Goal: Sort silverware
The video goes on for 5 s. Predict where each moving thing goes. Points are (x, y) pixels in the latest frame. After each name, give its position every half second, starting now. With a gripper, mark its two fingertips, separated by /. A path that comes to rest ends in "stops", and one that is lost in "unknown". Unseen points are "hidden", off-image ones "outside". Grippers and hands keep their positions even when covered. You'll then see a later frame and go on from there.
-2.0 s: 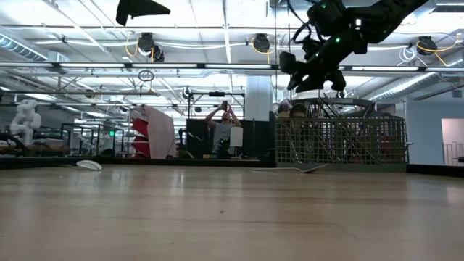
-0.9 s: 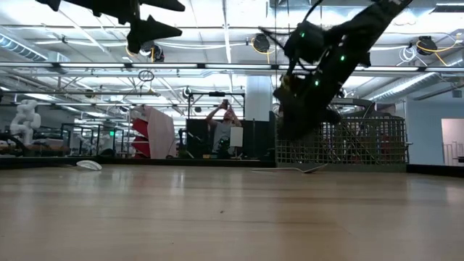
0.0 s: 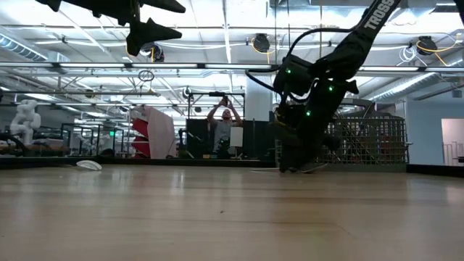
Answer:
large metal spoon: (297, 169) (297, 168) (245, 75) (234, 46) (232, 40) (232, 40) (233, 41) (232, 44) (232, 43) (229, 39) (226, 37)
robot's left gripper: (182, 35)/(185, 11) (182, 32)/(183, 6) (188, 38)/(181, 19) (200, 31)/(186, 39) (201, 44)/(188, 55) (198, 46)/(190, 53) (199, 60)/(193, 66) (199, 58)/(198, 59) (198, 58)/(197, 58) (198, 55)/(197, 56) (202, 55)/(197, 59)
robot's right gripper: (287, 184)/(296, 184) (286, 174)/(286, 174) (221, 88)/(222, 88) (205, 43)/(205, 43) (205, 43)/(205, 43) (206, 44)/(206, 44) (208, 48)/(208, 48) (211, 52)/(211, 52) (210, 50)/(210, 50) (208, 41)/(208, 41) (202, 28)/(202, 28)

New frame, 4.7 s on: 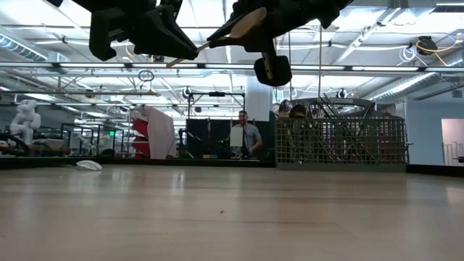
robot's left gripper: (199, 55)/(197, 56) (203, 49)/(199, 53) (204, 52)/(200, 55) (199, 66)/(198, 66) (199, 65)/(199, 65) (196, 59)/(196, 59) outside outside outside outside outside
robot's right gripper: (207, 39)/(207, 39) (205, 37)/(205, 37) (207, 41)/(207, 41) (205, 37)/(205, 37) (202, 28)/(207, 45) outside/(223, 17) outside outside outside outside outside

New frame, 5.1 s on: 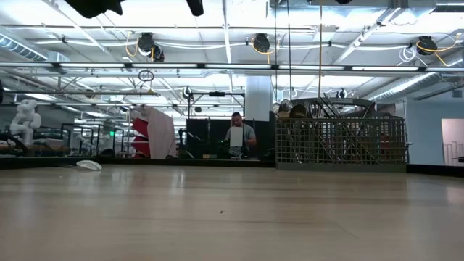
large metal spoon: hidden (255, 4) (291, 75) (284, 113) (283, 124) (284, 128) stops
shiny silver spoon: (86, 165) (86, 165) (86, 165) (86, 165) (86, 165) (86, 165) (86, 165) (86, 165) (88, 165) (93, 165) (115, 141)
robot's left gripper: outside (226, 44)/(227, 31) (194, 30)/(195, 18) (173, 42)/(176, 32) (170, 47)/(173, 38) (157, 59)/(156, 53) (114, 133)/(99, 136) (93, 147)/(75, 149) (96, 163)/(76, 166) (82, 171)/(65, 173) (115, 162)/(114, 163)
robot's right gripper: outside outside (285, 78)/(285, 78) (285, 92)/(285, 92) (283, 101)/(286, 102) (284, 78)/(294, 81) (273, 25)/(278, 40) (273, 10)/(276, 29) (274, 4)/(277, 24) outside/(276, 20) outside

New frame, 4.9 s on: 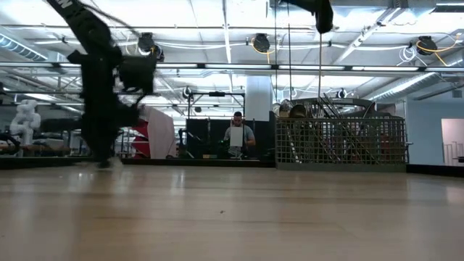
shiny silver spoon: (105, 164) (156, 51) hidden hidden hidden hidden hidden hidden hidden (303, 2) (301, 22)
robot's left gripper: (97, 168)/(95, 169) (159, 84)/(159, 84) outside outside outside outside outside outside outside (209, 17)/outside (207, 43)/(208, 24)
robot's right gripper: outside outside outside outside outside outside outside outside outside outside (284, 12)/(284, 12)

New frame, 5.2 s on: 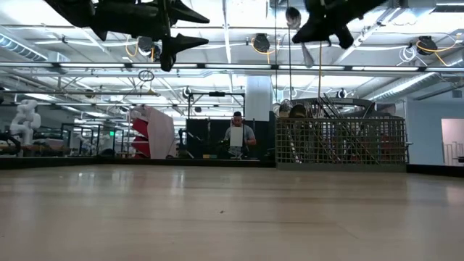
shiny silver spoon: (299, 35) (296, 63) (288, 96) (283, 118) stops
robot's left gripper: (208, 41)/(208, 22) (208, 41)/(209, 21) (209, 36)/(209, 14) (208, 35)/(208, 13) (208, 34)/(208, 12) (205, 0)/outside outside (143, 14)/outside (133, 34)/(131, 16) (129, 50)/(126, 33) (130, 80)/(128, 64)
robot's right gripper: (292, 39)/(292, 39) (283, 68)/(283, 68) (280, 94)/(280, 94) (278, 97)/(284, 98) (278, 72)/(289, 76) (269, 15)/(272, 30) outside/(275, 1) (292, 2)/(290, 22) (304, 24)/(302, 43) (333, 53)/(330, 72) (341, 87)/(340, 103)

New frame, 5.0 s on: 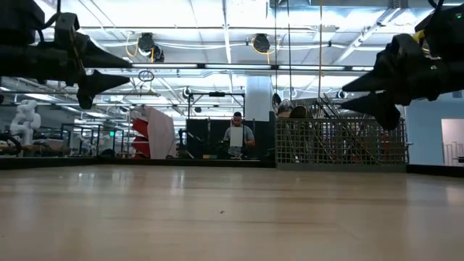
robot's left gripper: (130, 80)/(128, 64) (130, 89)/(128, 79) (130, 90)/(128, 84) stops
robot's right gripper: (341, 87)/(340, 103) (357, 129)/(355, 137) stops

